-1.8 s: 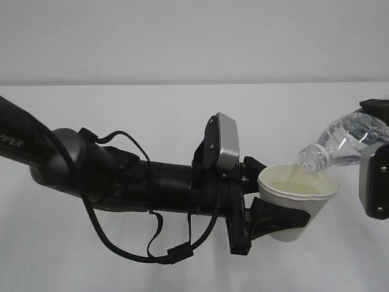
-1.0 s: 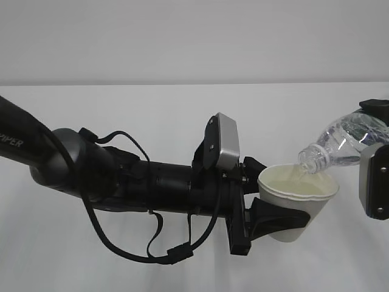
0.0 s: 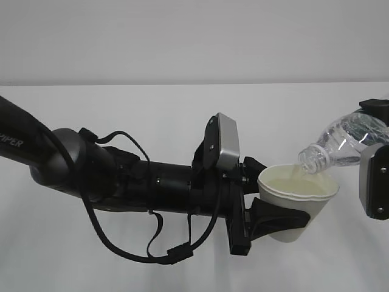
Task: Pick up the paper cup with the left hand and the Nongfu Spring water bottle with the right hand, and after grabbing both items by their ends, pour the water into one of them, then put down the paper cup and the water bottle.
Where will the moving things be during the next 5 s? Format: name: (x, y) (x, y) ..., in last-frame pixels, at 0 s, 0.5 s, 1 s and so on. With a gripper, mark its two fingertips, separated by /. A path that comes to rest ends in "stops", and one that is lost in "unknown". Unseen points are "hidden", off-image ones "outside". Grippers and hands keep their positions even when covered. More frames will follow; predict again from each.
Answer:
white paper cup: (295, 201) (295, 201) (294, 196) (293, 190) (294, 187) (293, 182) (285, 177) (269, 166) (263, 162) stops
clear water bottle with green label: (365, 134) (367, 133) (367, 126) (368, 117) (377, 97) (383, 81) (373, 90) (356, 104) (338, 111) (326, 120) (325, 123)
robot's left gripper: (299, 191)/(308, 218) (299, 191)/(308, 218) (297, 184)/(308, 209) (296, 180)/(308, 205) (300, 172)/(311, 197) (297, 174)/(309, 198) (285, 166)/(297, 189) (269, 154)/(281, 175) (264, 153)/(276, 173) stops
robot's right gripper: (366, 129)/(366, 104) (367, 129)/(369, 104) (365, 129)/(372, 103) (364, 123)/(376, 97) (365, 105)/(386, 82) (365, 98)/outside (348, 98)/(373, 91) (328, 124)/(350, 120) (311, 125)/(332, 123) (301, 132)/(320, 130) (301, 133)/(320, 131)

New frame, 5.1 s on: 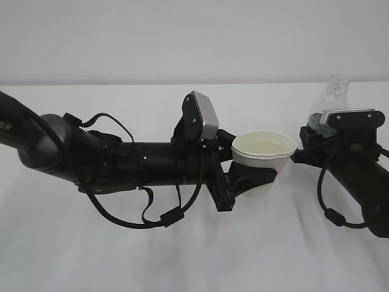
white paper cup: (262, 162) (262, 163) (262, 164) (262, 164) (263, 165) (263, 165) (262, 164) (252, 155) (216, 132) (175, 112) (141, 116)
clear water bottle with green label: (325, 123) (326, 123) (325, 125) (322, 127) (319, 130) (316, 132) stops
robot's left gripper: (263, 154)/(275, 174) (263, 154)/(275, 174) (263, 154)/(275, 174) (264, 156)/(275, 176) (264, 156)/(275, 176) (264, 156)/(275, 177) (264, 157)/(275, 177) (252, 146)/(263, 164) (214, 123)/(226, 137) (172, 103)/(185, 112) (138, 110)/(152, 118)
robot's right gripper: (303, 133)/(322, 131) (304, 133)/(322, 131) (304, 132)/(323, 131) (301, 139)/(319, 138) (295, 140)/(316, 138) (291, 145)/(320, 141) (301, 147)/(333, 143) (333, 160)/(369, 156) (337, 166)/(374, 161) stops

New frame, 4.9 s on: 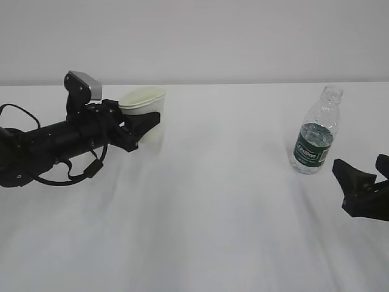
white paper cup: (145, 114) (121, 127) (114, 126) (110, 129) (109, 132) (109, 129) stops
robot's left gripper: (143, 108)/(157, 116) (118, 122)/(133, 129) (112, 122)/(127, 129) (105, 129)/(121, 135) (106, 126)/(122, 131) (106, 123)/(122, 128) (108, 122)/(124, 127) (107, 122)/(125, 128) (105, 123)/(127, 130) (105, 126)/(129, 133) (101, 130)/(126, 138)

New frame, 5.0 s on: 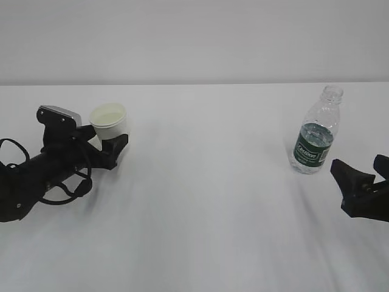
robot's left gripper: (101, 130)/(126, 138) (90, 131)/(116, 139) (70, 126)/(98, 132) (30, 96)/(64, 102) outside/(20, 60) outside outside stops
robot's right gripper: (334, 166)/(371, 161) (331, 167)/(367, 162) (338, 157)/(375, 152) (363, 129)/outside (387, 116)/outside outside outside outside stops

